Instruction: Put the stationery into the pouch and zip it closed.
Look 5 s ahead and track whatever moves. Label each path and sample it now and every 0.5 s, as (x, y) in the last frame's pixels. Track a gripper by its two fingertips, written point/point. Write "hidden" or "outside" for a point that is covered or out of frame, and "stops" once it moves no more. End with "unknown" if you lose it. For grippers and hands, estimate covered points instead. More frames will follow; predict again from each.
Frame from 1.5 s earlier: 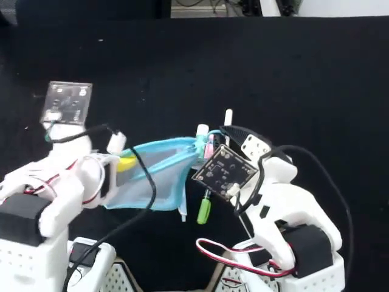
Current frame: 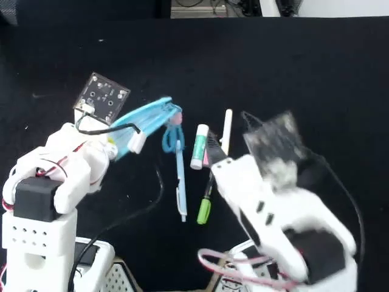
blue mesh zipper pouch: (139, 129) (136, 138) (133, 147) (133, 147) (136, 135) (136, 135) (135, 139) stops
left gripper: (115, 145)/(113, 140) (110, 152)/(108, 147) (104, 159)/(103, 154) (101, 157)/(100, 152) (102, 141)/(101, 136) (103, 143)/(102, 138) (103, 150)/(103, 145) stops
right gripper: (208, 131)/(214, 130) (207, 132)/(213, 131) (207, 132)/(213, 132) (210, 133)/(219, 131) (218, 133)/(233, 128) (220, 136)/(237, 132) (220, 141)/(238, 137) (222, 139)/(242, 137) (221, 146)/(237, 144) (223, 135)/(232, 135) (229, 129)/(238, 129)

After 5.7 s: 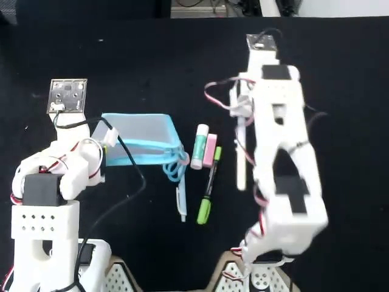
white pen: (241, 148) (248, 182) (251, 188) (251, 187) (253, 179) (251, 151) (207, 148) (191, 159) (175, 170) (163, 165) (143, 151)
right gripper: (238, 122)/(246, 122) (241, 156)/(249, 155) (242, 163)/(250, 161) (243, 163)/(252, 161) (246, 155)/(254, 154) (247, 129)/(257, 127) (215, 152)/(226, 142) (201, 167)/(211, 156) (186, 182)/(196, 170) (170, 176)/(178, 164) (144, 161)/(152, 149)

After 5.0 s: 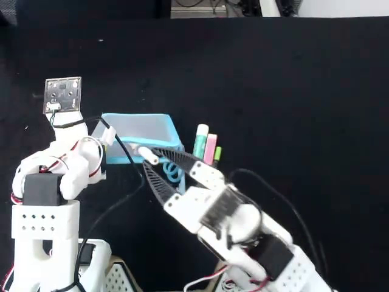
white pen: (143, 151) (134, 135) stops
green and black marker: (210, 186) hidden (210, 186) (210, 186) (214, 187) (228, 177) (244, 170) (251, 184) (251, 183) (250, 182) (246, 180)
right gripper: (144, 161)/(152, 149) (154, 156)/(171, 131) (227, 141)/(248, 129) (210, 157)/(230, 156) (214, 159)/(226, 160) (223, 149)/(231, 148) (238, 142)/(246, 141) (245, 158)/(253, 157) (244, 160)/(252, 158) (243, 161)/(251, 160) (237, 158)/(245, 156)

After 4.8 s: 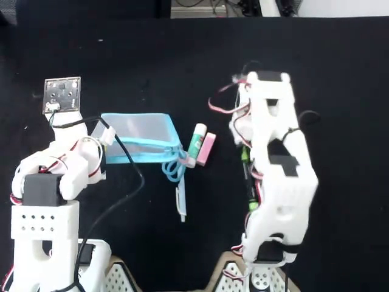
white pen: (134, 135) (134, 135) (134, 135) (134, 135) (137, 132) (140, 129) stops
green and black marker: (250, 184) (239, 176) (202, 174) (164, 167) (155, 164) (153, 163) (150, 158) (150, 148) (142, 130) (140, 126) (140, 126)
right gripper: (243, 162)/(250, 161) (229, 151)/(237, 149) (202, 173)/(209, 162) (166, 171)/(174, 160) (152, 167)/(161, 156) (144, 165)/(153, 153) (139, 165)/(148, 153) (145, 155)/(155, 142) (166, 156)/(190, 129) (180, 155)/(204, 134) (191, 153)/(212, 144)

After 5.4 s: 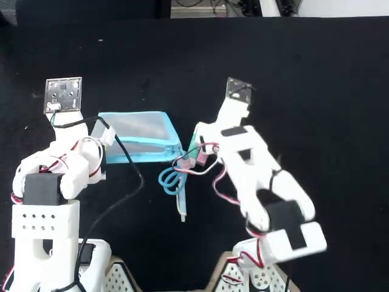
pink eraser: (206, 149) (205, 153) (204, 157) (204, 161) (201, 160) (218, 164) (235, 176) (238, 181) (238, 181) (240, 182) (234, 179)
right gripper: (199, 151)/(218, 152) (199, 152)/(216, 155) (199, 153)/(214, 157) (199, 155)/(213, 159) (195, 155)/(208, 156) (211, 160)/(224, 158) (227, 171)/(240, 167) (229, 176)/(243, 172) (229, 175)/(243, 171) (232, 174)/(245, 171) (224, 172)/(237, 167)

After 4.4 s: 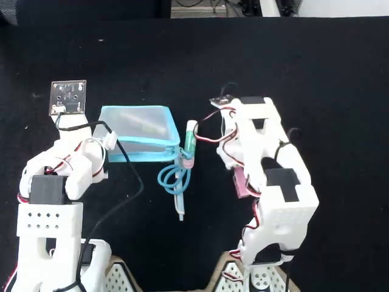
pink eraser: (240, 182) (241, 180) (206, 174) (171, 167) (144, 160) (146, 150) (154, 141) (155, 143) (147, 139) (140, 134) (142, 137)
right gripper: (232, 174)/(245, 172) (232, 173)/(244, 169) (196, 170)/(209, 162) (160, 166)/(173, 155) (132, 162)/(145, 148) (137, 153)/(150, 139) (145, 144)/(158, 131) (145, 144)/(158, 131) (137, 141)/(150, 129) (130, 137)/(144, 125) (132, 140)/(146, 128)

